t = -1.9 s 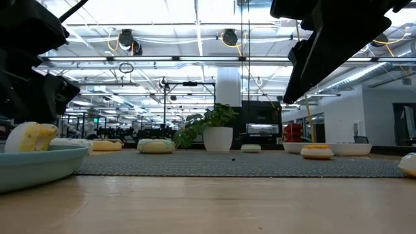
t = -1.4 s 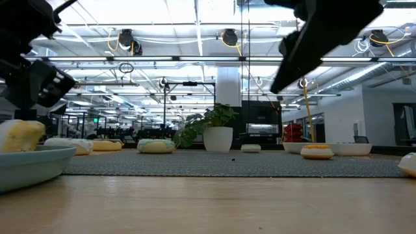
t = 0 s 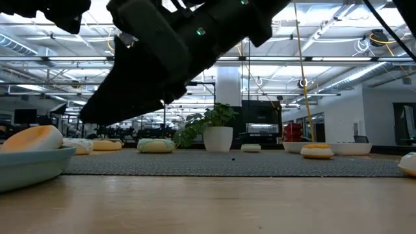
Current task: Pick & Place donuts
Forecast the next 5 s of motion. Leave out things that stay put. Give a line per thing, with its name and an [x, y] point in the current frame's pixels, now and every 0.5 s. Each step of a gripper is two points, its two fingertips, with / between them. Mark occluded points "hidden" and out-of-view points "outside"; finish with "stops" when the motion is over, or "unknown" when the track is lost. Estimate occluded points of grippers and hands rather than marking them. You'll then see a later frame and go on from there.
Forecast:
yellow sprinkled donut: [30, 147] [30, 147] [30, 147] [25, 147] [18, 147] [12, 148] [12, 148] [10, 151] [6, 156] [7, 156] [9, 151]
robot's left gripper: [92, 2]/outside [92, 5]/outside [94, 6]/outside [94, 7]/outside [94, 10]/outside [75, 46]/[43, 33] [55, 107]/[7, 104] [60, 128]/[12, 135] [14, 131]/outside [23, 147]/outside [33, 156]/outside
robot's right gripper: [94, 130]/[109, 129] [80, 116]/[97, 124] [69, 126]/[88, 134] [55, 137]/[77, 145] [23, 110]/[48, 132] [54, 54]/[66, 91] [201, 5]/[200, 26] outside stops

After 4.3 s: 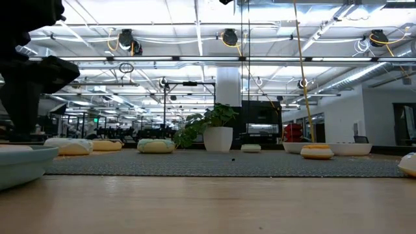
yellow sprinkled donut: [6, 156] [7, 156] [13, 144] hidden hidden hidden hidden hidden hidden hidden hidden
teal plate: [17, 166] [18, 166] [23, 167] [23, 167] [23, 167] [23, 167] [8, 159] stops
robot's left gripper: [30, 135]/outside [21, 168]/outside [11, 136]/outside outside outside outside outside outside outside outside outside
robot's right gripper: outside outside outside outside/[223, 0] outside outside outside outside [230, 8]/[228, 24] [226, 1]/[224, 18] outside/[222, 16]

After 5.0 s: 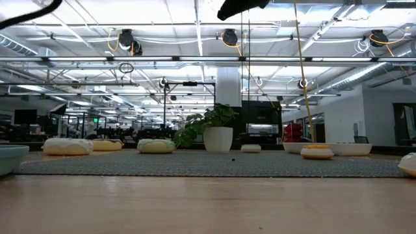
teal plate: [9, 160] [7, 159] [7, 158] [17, 161] [29, 167] stops

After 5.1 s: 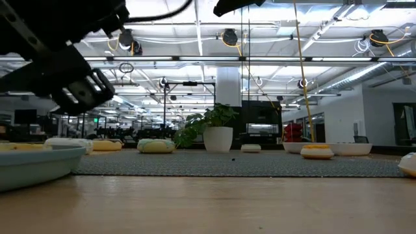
yellow sprinkled donut: [21, 154] [21, 154] [21, 154] [21, 154] [21, 154] [21, 154] [20, 154] [12, 153] [6, 152] stops
teal plate: [30, 167] [30, 167] [30, 167] [30, 167] [30, 167] [30, 167] [29, 166] [26, 164] [23, 163] stops
white donut with pink drizzle: [411, 165] [411, 165] [411, 165] [411, 165] [411, 165] [410, 165] [409, 167] [407, 168] [404, 166] [339, 99] [291, 57]
gray woven mat: [231, 162] [231, 162] [231, 162] [231, 162] [231, 162] [230, 162] [226, 161] [218, 161] [213, 161] stops
orange iced donut: [317, 152] [317, 152] [317, 152] [317, 152] [317, 152] [316, 152] [311, 152] [304, 152] [301, 152] stops
robot's left gripper: outside [115, 38]/[95, 22] [112, 63]/[100, 57] [111, 65]/[100, 58] [114, 62]/[107, 54] [115, 65]/[111, 57] [116, 67]/[113, 59] [116, 67]/[113, 60] [116, 67]/[113, 59] [119, 55]/[113, 45] [158, 49]/[151, 46]
robot's right gripper: outside/[217, 12] [232, 7]/[228, 22] outside/[253, 6] [282, 16]/[283, 24] [371, 67]/[346, 81] outside outside outside/[411, 167] outside/[399, 182] [343, 86]/[329, 84] [268, 65]/[266, 66]

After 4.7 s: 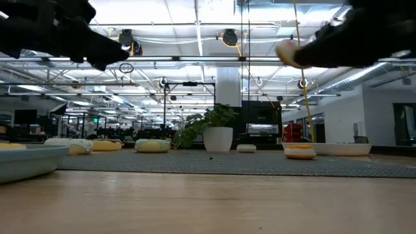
white donut with pink drizzle: [296, 55] [287, 58] [278, 61] [274, 64] [275, 65] [275, 67] [275, 68] [274, 66] [274, 65] stops
robot's left gripper: [131, 55]/[124, 47] [193, 53]/[190, 55] [250, 51]/[253, 56] [257, 59]/[261, 62] [258, 58]/[262, 60] [263, 61]/[266, 61] [266, 69]/[271, 76] [265, 73]/[269, 76] [268, 71]/[270, 74] stops
robot's right gripper: [292, 60]/[287, 60] [267, 65]/[264, 66] [268, 66]/[266, 66] [268, 65]/[265, 66] [268, 66]/[265, 66] [268, 66]/[265, 66] [269, 70]/[266, 70] [268, 68]/[266, 68] [269, 68]/[266, 69] [271, 67]/[267, 68] [269, 65]/[268, 65]

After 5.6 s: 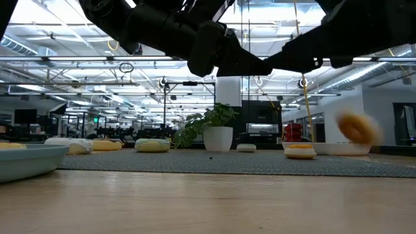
teal plate: [22, 162] [22, 162] [22, 162] [19, 161] [18, 161] [18, 161] [18, 161] [16, 160] stops
white donut with pink drizzle: [359, 129] [393, 160] [392, 160] [376, 160] [359, 160] [345, 158] [332, 157] [321, 158] [312, 158] [302, 152] [294, 147]
gray woven mat: [212, 161] [212, 161] [212, 161] [203, 160] [197, 159] [196, 159] [195, 159] [191, 159] [187, 159] stops
green iced donut: [152, 146] [152, 146] [152, 146] [148, 145] [143, 145] [142, 145] stops
orange iced donut: [300, 152] [300, 152] [300, 152] [291, 152] [281, 151] [279, 151] [279, 151] [275, 151] [271, 151] stops
small pale donut: [246, 148] [246, 148] [246, 148] [242, 148] [237, 148] [236, 148] [235, 148] stops
robot's left gripper: [271, 70]/[271, 70] [267, 79]/[268, 80] stops
robot's right gripper: [280, 51]/[265, 61] [348, 104]/[317, 116] outside/[383, 153] [404, 174]/[374, 172] [378, 167]/[356, 161] [359, 153]/[345, 150] [346, 147]/[334, 143] [349, 155]/[329, 148] [335, 169]/[319, 161] [317, 161]/[311, 157] [295, 133]/[293, 132]

